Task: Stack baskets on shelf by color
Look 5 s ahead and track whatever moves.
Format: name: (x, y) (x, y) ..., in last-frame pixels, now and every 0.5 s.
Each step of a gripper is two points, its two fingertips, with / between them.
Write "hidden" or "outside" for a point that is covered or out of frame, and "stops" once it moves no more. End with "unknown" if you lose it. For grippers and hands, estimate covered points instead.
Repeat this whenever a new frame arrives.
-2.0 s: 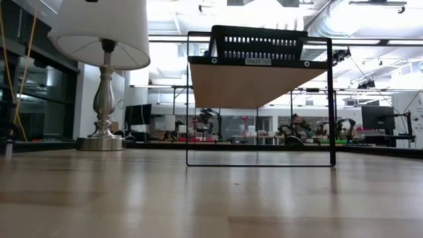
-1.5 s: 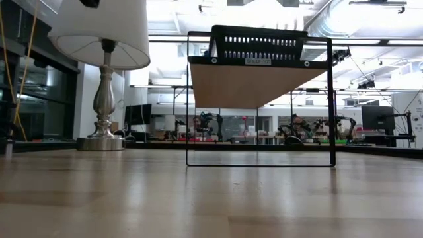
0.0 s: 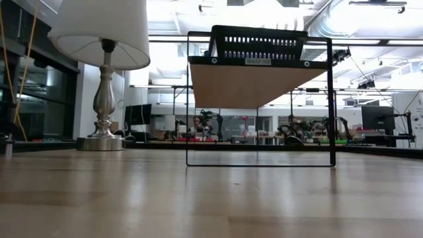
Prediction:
black slotted plastic basket: hidden hidden hidden (30, 141) (30, 141) (30, 141) (27, 140) (15, 137) hidden hidden hidden
robot's left gripper: outside outside (63, 126)/(63, 126) outside outside outside outside outside outside outside (213, 3)/(213, 3)

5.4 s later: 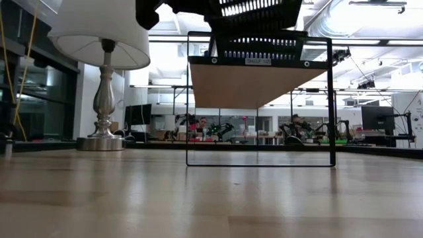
black slotted plastic basket: (254, 9) (253, 18) (255, 31) (257, 43) stops
robot's left gripper: (212, 12)/(212, 12) (209, 13)/(211, 12) (211, 6)/(220, 0) outside outside (98, 24)/(98, 24) (102, 29)/(102, 29) stops
robot's right gripper: outside outside outside outside (338, 0)/(338, 0) (346, 2)/(346, 2) (364, 33)/(364, 34) (367, 3)/(367, 3) (348, 22)/(348, 22) (341, 55)/(341, 55) (338, 60)/(338, 60)

